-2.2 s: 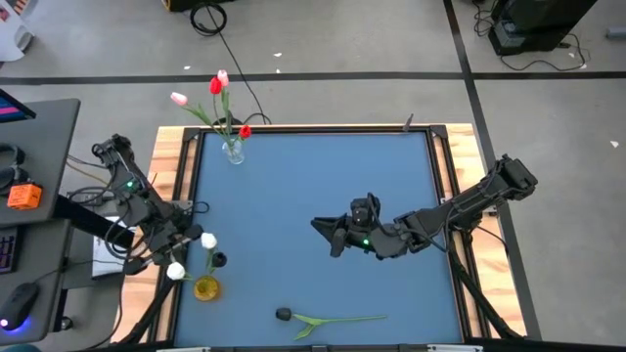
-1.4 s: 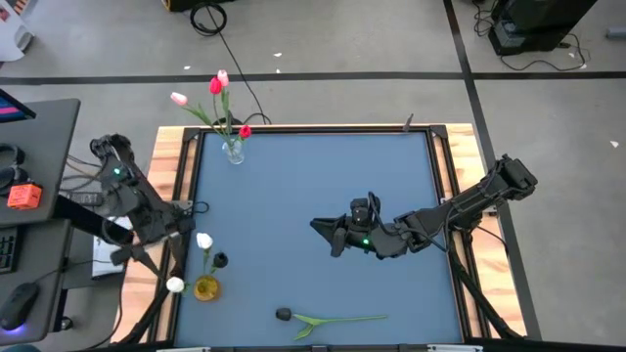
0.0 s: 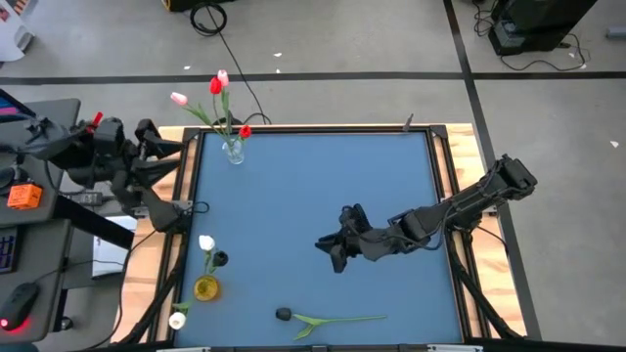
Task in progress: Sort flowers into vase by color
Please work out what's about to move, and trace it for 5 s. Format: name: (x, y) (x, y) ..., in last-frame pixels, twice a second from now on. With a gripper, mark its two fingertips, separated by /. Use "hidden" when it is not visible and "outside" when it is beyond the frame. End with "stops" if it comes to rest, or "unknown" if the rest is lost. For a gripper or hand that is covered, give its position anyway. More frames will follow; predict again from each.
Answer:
black tulip: (323, 320) (323, 320) (323, 320) (323, 320) (320, 309) (318, 234) (325, 160) (313, 151) (297, 165) (281, 178) (249, 190)
robot's left gripper: (187, 149)/(182, 165) (224, 171)/(227, 188) (274, 175)/(281, 189) (287, 168)/(295, 181) (290, 173)/(298, 185) (285, 169)/(291, 181) (286, 158)/(294, 166) (304, 151)/(309, 163) (314, 157)/(315, 164) (313, 174)/(313, 175) (256, 205)/(256, 207)
robot's right gripper: (316, 245)/(319, 241) (330, 283)/(331, 275) (340, 319)/(338, 311) (334, 325)/(331, 318) (331, 313)/(330, 312) (318, 241)/(318, 241) (331, 172)/(331, 172) (319, 168)/(320, 168) (316, 173)/(316, 172) (317, 173)/(320, 168) (328, 173)/(333, 167)

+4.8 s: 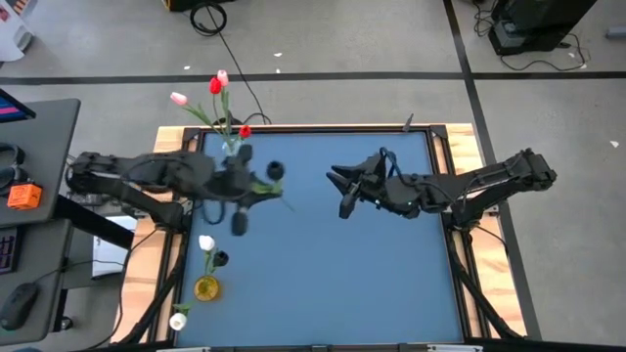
black tulip: (271, 186) (215, 197) (192, 215) (178, 234) (168, 244) (175, 246) (178, 250) (180, 254) stops
robot's left gripper: (284, 191)/(284, 193) (223, 203)/(223, 204) (203, 223)/(203, 224) (188, 247)/(188, 248) (179, 262)/(178, 262) (188, 262)/(187, 263) (189, 261)/(187, 263) (193, 263)/(185, 269) (185, 266)/(172, 276) (175, 257)/(163, 267) (174, 240)/(165, 252)
robot's right gripper: (326, 174)/(332, 168) (328, 169)/(333, 163) (330, 173)/(335, 168) (333, 180)/(338, 176) (333, 183)/(338, 180) stops

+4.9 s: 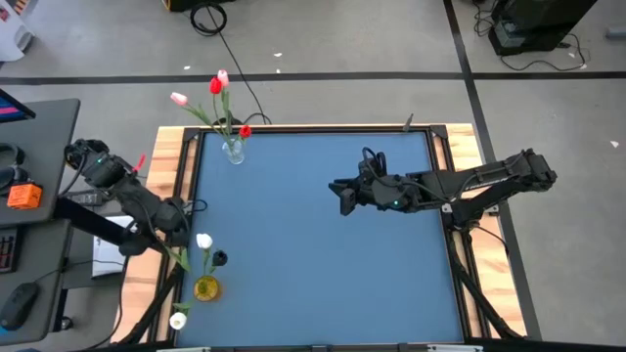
robot's left gripper: (177, 243)/(168, 255) (174, 217)/(167, 230) (189, 168)/(187, 183) (214, 174)/(214, 185) (237, 165)/(238, 169) (230, 173)/(230, 174) (242, 189)/(242, 189) (239, 197)/(239, 197) (241, 197)/(241, 197) stops
robot's right gripper: (329, 185)/(335, 181) (332, 181)/(338, 178) (332, 178)/(334, 173) (354, 162)/(354, 161) (353, 179)/(353, 179) (366, 182)/(366, 182) (369, 179)/(369, 179) (378, 182)/(378, 182) (380, 184)/(380, 184) (385, 187)/(385, 186) (388, 190)/(388, 189)

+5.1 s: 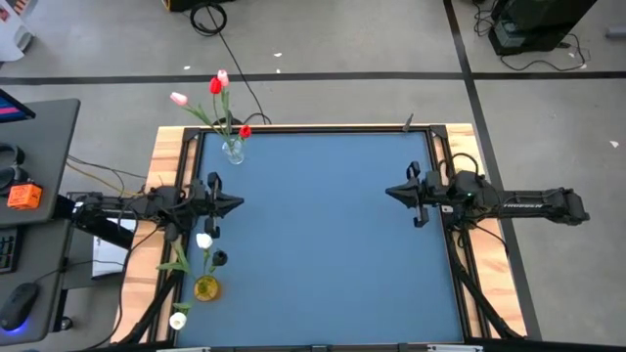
robot's right gripper: (386, 190)/(386, 190) (399, 190)/(399, 189) stops

